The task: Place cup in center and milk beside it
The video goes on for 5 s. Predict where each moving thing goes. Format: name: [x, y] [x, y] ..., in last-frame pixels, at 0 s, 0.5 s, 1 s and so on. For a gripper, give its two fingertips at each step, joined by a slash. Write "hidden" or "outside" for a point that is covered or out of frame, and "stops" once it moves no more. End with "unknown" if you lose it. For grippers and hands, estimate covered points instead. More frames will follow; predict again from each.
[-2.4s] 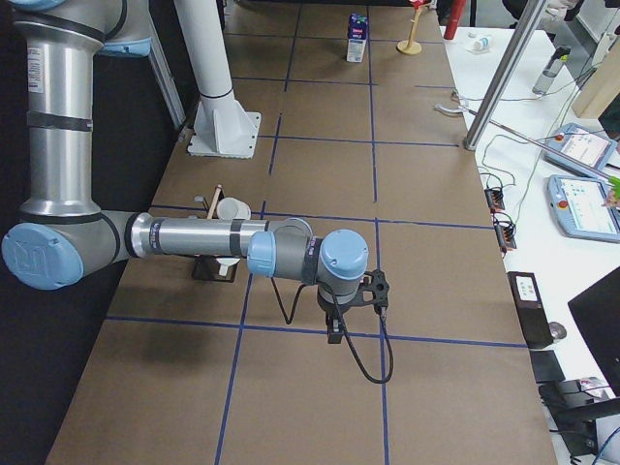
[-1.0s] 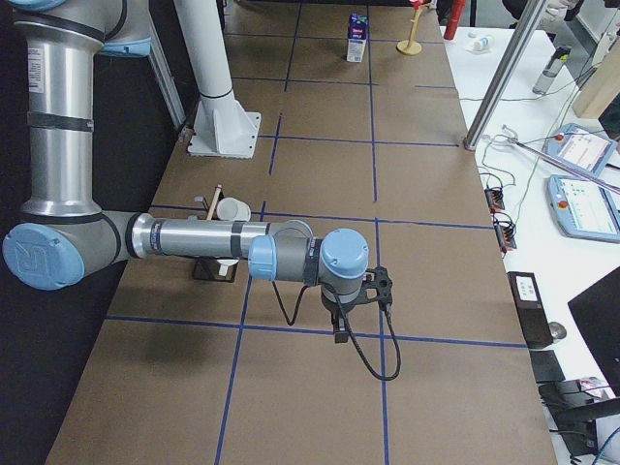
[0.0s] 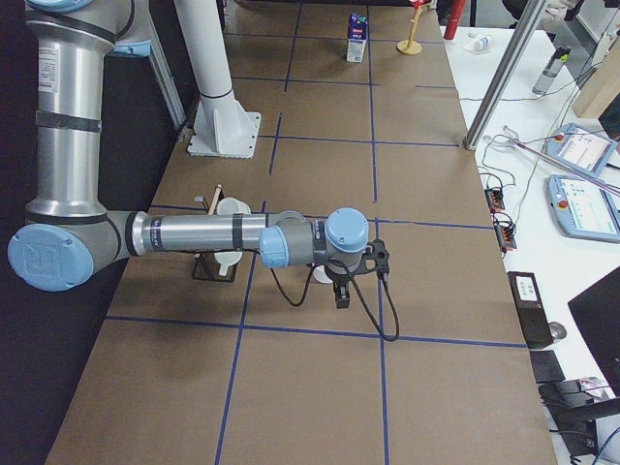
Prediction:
white mug with dark handle: [326, 268] [326, 268] [326, 268] [328, 245] [331, 216] [336, 187] [342, 160] [346, 140] stops
robot's left gripper: outside outside outside outside outside outside outside outside outside outside [356, 9]/[354, 18]
robot's right gripper: [336, 267]/[340, 299] [335, 248]/[335, 277] [329, 255]/[329, 280] [328, 267]/[328, 280] [331, 230]/[332, 232] [338, 159]/[338, 160] [345, 143]/[345, 144] [346, 144]/[346, 146] [350, 128]/[349, 141] [349, 135]/[347, 156] [344, 148]/[342, 170]

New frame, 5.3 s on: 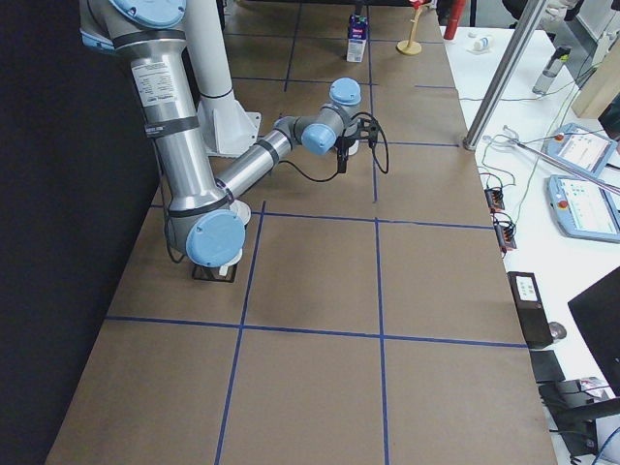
blue and white milk carton: [356, 38] [356, 38] [356, 39] [355, 42] [354, 53] [351, 78] [349, 103] [349, 109] stops
robot's left gripper: [357, 14]/[355, 23] [357, 21]/[355, 30] [357, 24]/[356, 32] [359, 22]/[359, 26] [348, 47]/[348, 52] [351, 78]/[351, 83] [347, 95]/[347, 100] [347, 100]/[348, 106] [347, 97]/[348, 106] [346, 72]/[347, 83] [345, 36]/[342, 46]
robot's right gripper: [343, 150]/[342, 172] [343, 151]/[342, 172] [342, 151]/[340, 173] [342, 151]/[340, 173] [343, 155]/[342, 177] [342, 161]/[342, 183] [341, 161]/[341, 183] [341, 162]/[341, 183] [341, 162]/[341, 184] [342, 163]/[341, 184] [346, 174]/[347, 196]

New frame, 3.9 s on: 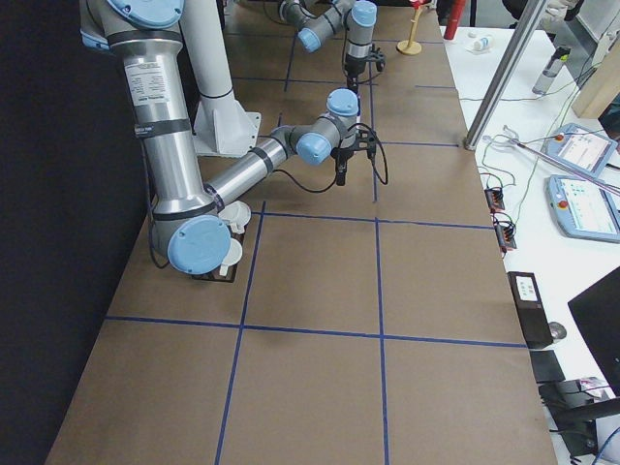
robot's left gripper: [347, 99]/[348, 106] [346, 79]/[348, 90] [345, 43]/[343, 53] [345, 12]/[339, 22] outside/[338, 3] outside outside stops
robot's right gripper: [341, 162]/[341, 184] [341, 163]/[341, 184] [345, 170]/[345, 192] [348, 197]/[351, 223] [336, 238]/[342, 267] [333, 261]/[342, 291] [336, 256]/[345, 286] stops

